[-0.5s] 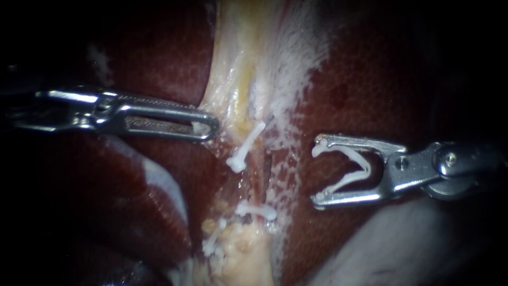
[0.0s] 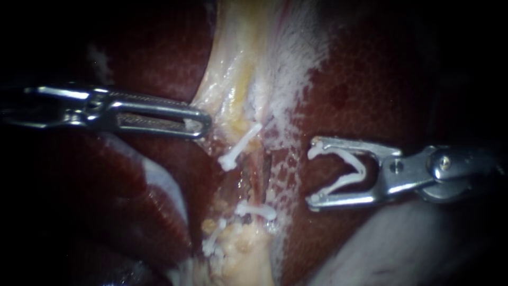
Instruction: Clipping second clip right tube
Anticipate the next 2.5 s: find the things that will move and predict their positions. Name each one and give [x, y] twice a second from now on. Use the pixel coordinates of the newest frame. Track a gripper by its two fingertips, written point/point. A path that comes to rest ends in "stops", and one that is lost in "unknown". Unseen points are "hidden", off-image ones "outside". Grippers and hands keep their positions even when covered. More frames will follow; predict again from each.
white surgical clip: [337, 172] [303, 189] [273, 199] [255, 209] stops
pale gallbladder tissue: [240, 68] [227, 70] [221, 73] stops
closed white surgical clip: [240, 147] [217, 144] [206, 145] stops
left gripper: [211, 122]/[209, 129] [187, 108]/[184, 116] [175, 105]/[172, 112] stops
right gripper: [312, 141]/[308, 206] [282, 163]/[273, 219] [257, 176]/[240, 226] [242, 186]/[223, 234] [233, 199]/[222, 227] [228, 204]/[224, 218]

